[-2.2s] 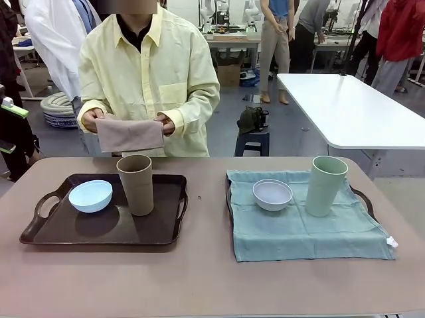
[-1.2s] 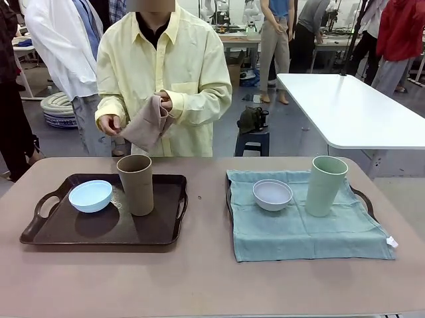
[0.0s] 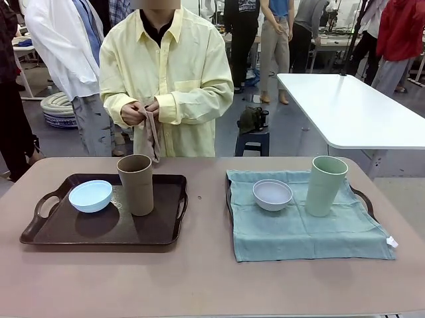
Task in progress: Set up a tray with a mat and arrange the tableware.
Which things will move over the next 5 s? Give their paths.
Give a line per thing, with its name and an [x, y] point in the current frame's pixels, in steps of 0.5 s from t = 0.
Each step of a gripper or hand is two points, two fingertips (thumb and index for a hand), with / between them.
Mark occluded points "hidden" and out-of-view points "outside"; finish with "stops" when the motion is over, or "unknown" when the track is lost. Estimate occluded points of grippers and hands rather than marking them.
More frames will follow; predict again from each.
beige cloth mat: [151, 133] [156, 129] [156, 131] [160, 133] [158, 127] [152, 118] [150, 119] [154, 119] stops
hand on the left: [143, 108]/[145, 116] [152, 103]/[153, 108] [144, 106]/[144, 112] [124, 101]/[124, 109] [108, 95]/[110, 104] [99, 85]/[103, 95] [107, 80]/[110, 89] [122, 80]/[124, 88] [138, 81]/[138, 88] [147, 81]/[145, 88] [145, 81]/[143, 87]
hand on the right: [147, 109]/[151, 113] [157, 101]/[160, 110] [164, 105]/[164, 111] [189, 104]/[186, 111] [204, 100]/[202, 107] [206, 101]/[205, 106] [197, 102]/[196, 108] [181, 91]/[181, 97] [164, 80]/[166, 86] [154, 75]/[156, 81] [153, 78]/[154, 84]
robot's left gripper: outside [4, 92]/outside outside outside outside [7, 72]/outside [53, 117]/[19, 116] [68, 150]/[38, 154] [73, 149]/[44, 154] [75, 151]/[47, 156] [76, 172]/[47, 177]
robot's right gripper: outside outside [323, 115]/[301, 110] [256, 151]/[237, 158] [252, 152]/[236, 159] [245, 153]/[232, 162] [200, 170]/[194, 185] [175, 170]/[171, 185] [172, 171]/[170, 185] [169, 172]/[168, 188] [163, 177]/[163, 194]

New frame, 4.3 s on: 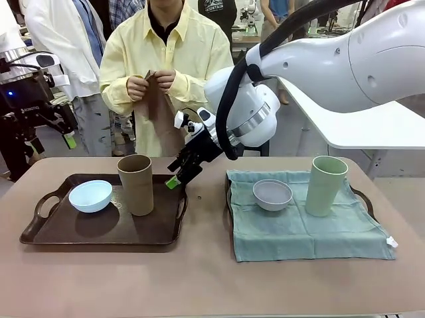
light blue bowl: [90, 196] [90, 196] [90, 196] [90, 196] [90, 196] [90, 196] [90, 196] [93, 194] [94, 193] [68, 159] [48, 144]
tall brown cup: [136, 185] [136, 185] [136, 185] [136, 185] [136, 185] [136, 185] [135, 184] [135, 184] [136, 180] [130, 140] [135, 127]
beige cloth mat: [159, 118] [156, 118] [153, 119] [149, 119] [150, 121] [150, 123] [149, 129] [152, 135] [152, 144] [152, 137] [148, 118]
hand on the left: [147, 81]/[146, 88] [146, 81]/[144, 87] [144, 81]/[142, 87] [142, 81]/[139, 86] [145, 84]/[141, 90] [147, 87]/[143, 93] [148, 93]/[144, 99] [141, 98]/[140, 104] [115, 98]/[116, 107] [101, 86]/[102, 94] [87, 60]/[90, 69]
hand on the right: [154, 74]/[157, 79] [153, 77]/[155, 83] [152, 80]/[153, 86] [151, 83]/[151, 89] [152, 87]/[152, 93] [153, 91]/[153, 97] [153, 97]/[153, 104] [163, 102]/[164, 108] [185, 106]/[184, 111] [203, 94]/[201, 100] [201, 65]/[200, 72]
robot's left gripper: [73, 149]/[44, 154] [75, 165]/[47, 171] [81, 178]/[53, 183] [87, 185]/[60, 189] [91, 197]/[65, 199] [94, 195]/[68, 197] [85, 196]/[76, 197] [82, 196]/[77, 196] [79, 195]/[78, 195] [55, 164]/[54, 164] [23, 139]/[21, 139]
robot's right gripper: [171, 171]/[168, 186] [165, 176]/[166, 193] [153, 179]/[153, 196] [142, 180]/[142, 198] [136, 182]/[136, 199] [136, 182]/[135, 199] [133, 188]/[133, 196] [132, 191]/[132, 194] [135, 185]/[134, 194] [131, 142]/[126, 154] [137, 127]/[129, 136]

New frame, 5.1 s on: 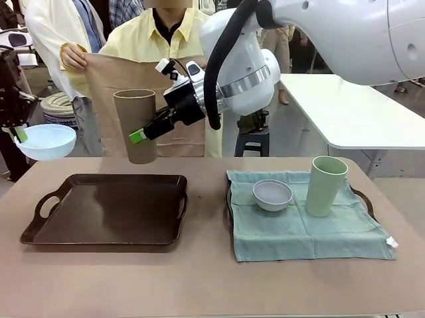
light blue bowl: [45, 142] [45, 141] [45, 140] [45, 140] [45, 140] [45, 140] [46, 143] [49, 150] [54, 160] [68, 178] [73, 182]
tall brown cup: [136, 127] [134, 124] [132, 121] [132, 122] [132, 122] [132, 122] [133, 126] [136, 136] [138, 149] [138, 168] [137, 174]
beige cloth mat: [147, 114] [127, 138] [106, 162] [95, 191] [98, 225] [100, 222] [102, 217] [102, 219] stops
hand on the left: [84, 54]/[87, 64] [49, 95]/[51, 104] [15, 137]/[16, 145] [8, 187]/[13, 193] [32, 195]/[29, 207] [66, 172]/[59, 181] [73, 166]/[66, 170] outside outside outside outside
hand on the right: [200, 59]/[199, 66] [189, 105]/[190, 112] [178, 150]/[181, 158] [175, 188]/[171, 199] [177, 201]/[186, 213] [180, 173]/[188, 179] [181, 169]/[189, 172] outside outside outside outside
robot's left gripper: [23, 141]/[22, 141] [23, 139]/[22, 139] [23, 139]/[22, 139] [23, 139]/[22, 139] [23, 139]/[22, 139] [23, 139]/[22, 139] [23, 139]/[22, 139] [24, 139]/[22, 140] [35, 163]/[34, 163] [52, 181]/[50, 181] [57, 184]/[55, 184]
robot's right gripper: [138, 129]/[131, 138] [135, 125]/[127, 135] [135, 125]/[127, 135] [135, 125]/[127, 135] [135, 125]/[127, 135] [135, 125]/[127, 135] [135, 125]/[127, 135] [135, 126]/[127, 135] [141, 153]/[136, 166] [139, 169]/[135, 183] [138, 173]/[135, 187]

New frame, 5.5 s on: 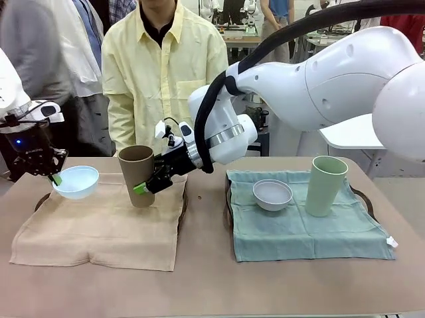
light blue bowl: [76, 182] [84, 191] stops
robot's left gripper: [59, 184]/[58, 185] [69, 193]/[67, 193] [81, 190]/[53, 194] [61, 179]/[35, 181] [34, 148]/outside [42, 125]/[3, 120] [45, 123]/[6, 118] [45, 123]/[6, 118] [45, 123]/[6, 118] [36, 136]/outside [45, 128]/[11, 136]
robot's right gripper: [138, 177]/[135, 191] [137, 182]/[134, 197] [140, 180]/[136, 197] [172, 167]/[166, 183] [228, 150]/[213, 162] [252, 102]/[219, 114] [249, 94]/[213, 106] [249, 94]/[213, 107] [248, 94]/[213, 107] [321, 102]/[282, 109] [373, 129]/[332, 124]

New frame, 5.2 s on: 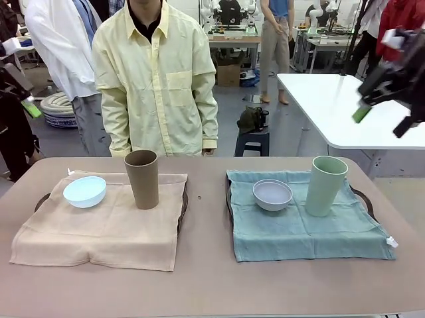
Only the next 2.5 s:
hand on the right: [203, 156]/[207, 161] [210, 157]/[214, 163] [231, 158]/[235, 164] [243, 158]/[248, 164] [238, 157]/[242, 163] [236, 157]/[241, 163]
robot's left gripper: [37, 119]/[6, 132] outside outside outside outside outside
robot's right gripper: [396, 135]/[357, 121] outside/[419, 87] outside stops

